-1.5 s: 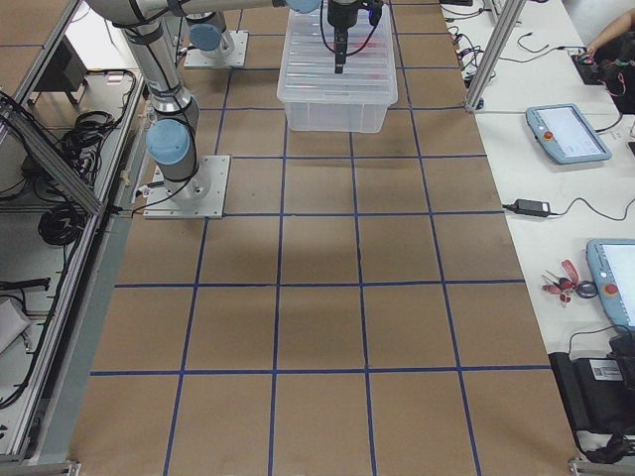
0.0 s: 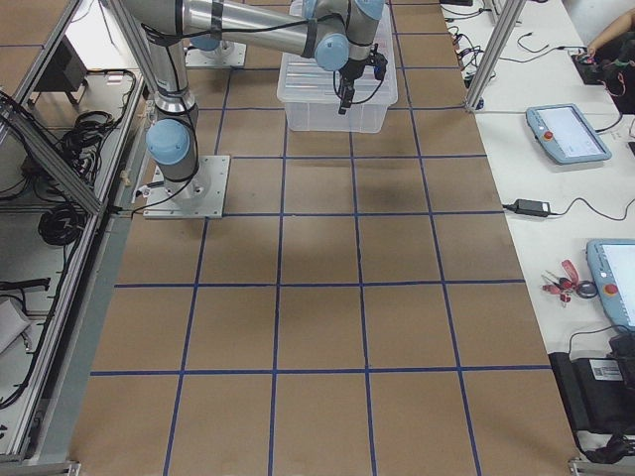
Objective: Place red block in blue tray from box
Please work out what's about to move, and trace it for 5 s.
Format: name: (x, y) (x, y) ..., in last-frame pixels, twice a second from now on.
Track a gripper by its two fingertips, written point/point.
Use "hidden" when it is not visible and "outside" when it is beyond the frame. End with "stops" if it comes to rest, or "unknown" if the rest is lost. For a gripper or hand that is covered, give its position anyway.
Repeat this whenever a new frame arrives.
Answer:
clear plastic box lid: (338, 48) (338, 49) (338, 50) (339, 54) (339, 65) (339, 74) (339, 78) (339, 81) stops
right gripper: (341, 114)/(342, 110) (341, 117)/(342, 113) (341, 120)/(342, 116) (342, 125)/(343, 121) (345, 137)/(346, 133) (347, 149)/(348, 145) (348, 152)/(349, 148) (348, 156)/(349, 151) (348, 151)/(349, 147) (347, 125)/(348, 121) (347, 98)/(347, 95)

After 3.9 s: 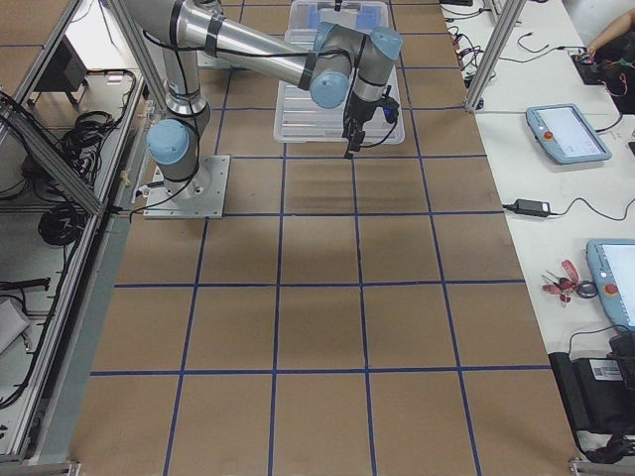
right gripper: (348, 159)/(349, 154) (348, 132)/(348, 128) (347, 105)/(347, 102) (346, 85)/(346, 82) (345, 85)/(345, 82) (344, 85)/(344, 82) (344, 85)/(344, 82) (345, 86)/(345, 83) (345, 86)/(345, 83) (346, 87)/(346, 84) (347, 116)/(347, 112)

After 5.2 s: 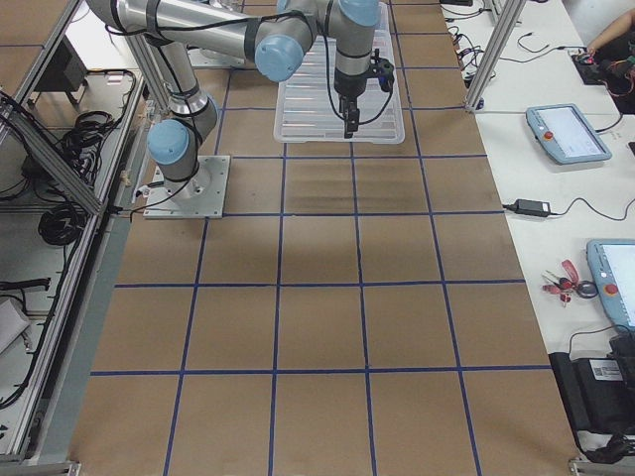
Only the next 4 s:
clear plastic box lid: (339, 83) (339, 83) (339, 83) (339, 78) (339, 71) (339, 56) (339, 48) stops
right gripper: (348, 138)/(348, 134) (342, 156)/(342, 152) (335, 173)/(336, 168) (338, 165)/(338, 160) (340, 156)/(340, 151) (345, 136)/(345, 132) (348, 115)/(348, 111) (350, 93)/(350, 89) (351, 76)/(351, 73)

